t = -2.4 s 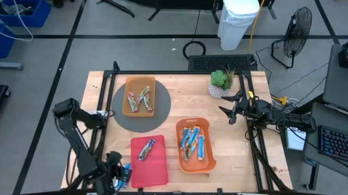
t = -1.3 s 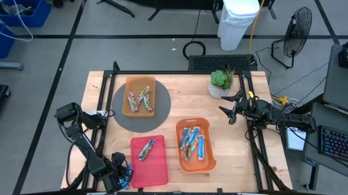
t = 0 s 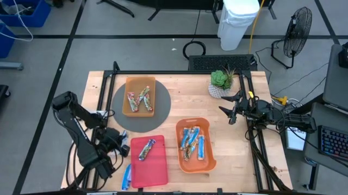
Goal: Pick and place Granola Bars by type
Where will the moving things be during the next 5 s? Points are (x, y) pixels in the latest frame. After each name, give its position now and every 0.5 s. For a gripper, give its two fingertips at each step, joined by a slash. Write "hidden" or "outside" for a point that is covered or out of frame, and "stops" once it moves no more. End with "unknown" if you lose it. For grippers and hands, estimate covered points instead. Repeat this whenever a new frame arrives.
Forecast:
silver-blue granola bar: (119, 144) (138, 133) (156, 136) (161, 139) (147, 123) (132, 107) (132, 116) (137, 132) (145, 150) (150, 156) (153, 155)
robot's left gripper: (123, 135)/(123, 135) (142, 125)/(142, 125) (162, 129)/(162, 129) (177, 140)/(177, 141) (152, 110)/(152, 110) (130, 100)/(130, 100) (125, 98)/(125, 98) (141, 126)/(141, 126) (152, 145)/(152, 145) (155, 151)/(155, 152) (154, 151)/(154, 153)

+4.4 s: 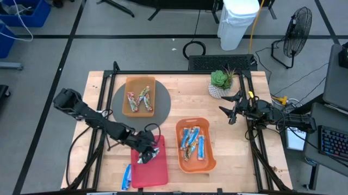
bright blue granola bar: (126, 177) (126, 177) (126, 177) (126, 177) (123, 172) (119, 164) (118, 157) (117, 152) stops
robot's left gripper: (155, 152)/(155, 152) (155, 151)/(155, 152) (139, 157)/(139, 157) (127, 175)/(127, 175) (124, 176)/(124, 176) (117, 150)/(117, 150) (120, 155)/(122, 156) (115, 154)/(120, 156) (112, 151)/(118, 154) (113, 153)/(117, 155) (118, 153)/(118, 153)

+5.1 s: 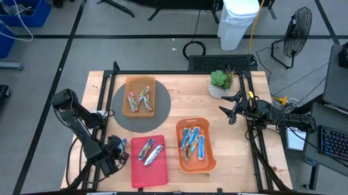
bright blue granola bar: (119, 151) (136, 144) (153, 154) (155, 170) (156, 173) stops
robot's left gripper: (119, 151)/(119, 152) (135, 146)/(136, 146) (150, 156)/(150, 157) (154, 174)/(154, 174) (157, 172)/(158, 175) (153, 149)/(154, 154) (136, 121)/(137, 125) (136, 117)/(136, 121) stops

